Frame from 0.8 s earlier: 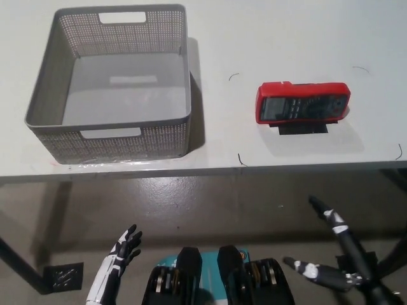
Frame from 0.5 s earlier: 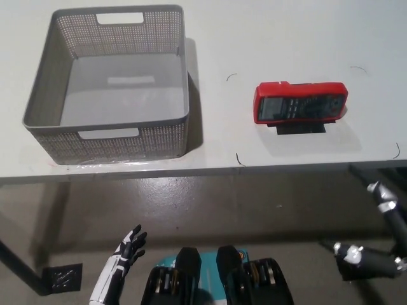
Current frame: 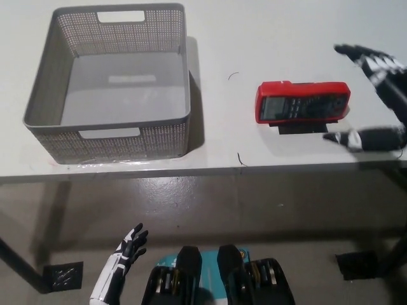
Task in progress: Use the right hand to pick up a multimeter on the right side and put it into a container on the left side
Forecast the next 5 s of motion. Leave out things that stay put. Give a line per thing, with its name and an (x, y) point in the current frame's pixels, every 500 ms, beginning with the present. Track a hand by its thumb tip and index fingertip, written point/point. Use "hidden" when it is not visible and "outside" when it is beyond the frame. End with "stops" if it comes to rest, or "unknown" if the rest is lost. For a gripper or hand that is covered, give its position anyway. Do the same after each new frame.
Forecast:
red multimeter: (303, 102) (303, 102) (303, 102) (303, 102) (301, 98) (315, 90) (326, 81) (267, 60) (217, 27) (170, 18) (139, 63)
left robot hand: (131, 241)/(142, 224) (133, 240)/(144, 222) (133, 239)/(144, 221) (134, 239)/(146, 221) (136, 235)/(149, 217) (138, 233)/(151, 214) (138, 234)/(150, 216) (137, 239)/(150, 222) (140, 245)/(153, 227) (143, 249)/(156, 230) (149, 252)/(162, 233)
right robot hand: (324, 136)/(335, 48) (310, 96)/(305, 37) (300, 111)/(302, 63) (296, 120)/(300, 82) (302, 114)/(305, 79) (309, 101)/(329, 80) (320, 81)/(336, 79) (267, 56)/(278, 61) (215, 24)/(232, 27) (165, 20)/(189, 16) (135, 77)/(155, 51)

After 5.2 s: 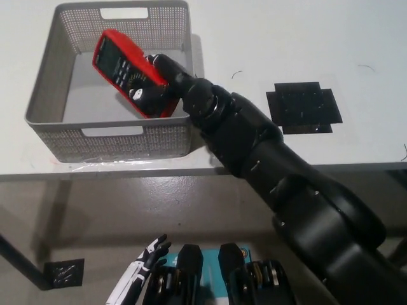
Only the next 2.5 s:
red multimeter: (135, 76) (112, 123) stops
left robot hand: (153, 254)/(166, 234) (157, 255)/(170, 236) (159, 256)/(172, 238) (159, 257)/(172, 239) (158, 253)/(170, 235) (156, 232)/(168, 214)
right robot hand: (130, 94)/(147, 58) (127, 49)/(149, 0) (129, 15)/(162, 0) (182, 65)/(216, 14) (236, 166)/(265, 89) (273, 252)/(303, 157)

